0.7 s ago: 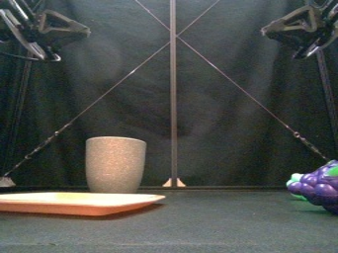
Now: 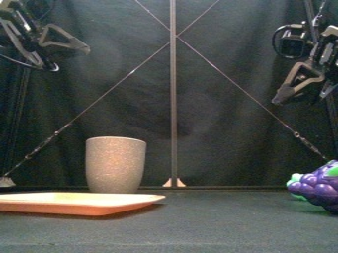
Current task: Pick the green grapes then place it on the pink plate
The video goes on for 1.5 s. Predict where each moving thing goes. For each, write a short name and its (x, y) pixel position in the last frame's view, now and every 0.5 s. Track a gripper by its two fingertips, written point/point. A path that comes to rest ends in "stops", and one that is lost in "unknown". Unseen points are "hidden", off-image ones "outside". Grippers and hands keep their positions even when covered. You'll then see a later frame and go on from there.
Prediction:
left gripper: (89, 50)/(87, 52) (89, 55)/(87, 56) (88, 60)/(86, 61) (88, 63)/(86, 65)
right gripper: (273, 101)/(277, 102) (307, 135)/(304, 120) (325, 170)/(313, 158) (324, 182)/(315, 170)

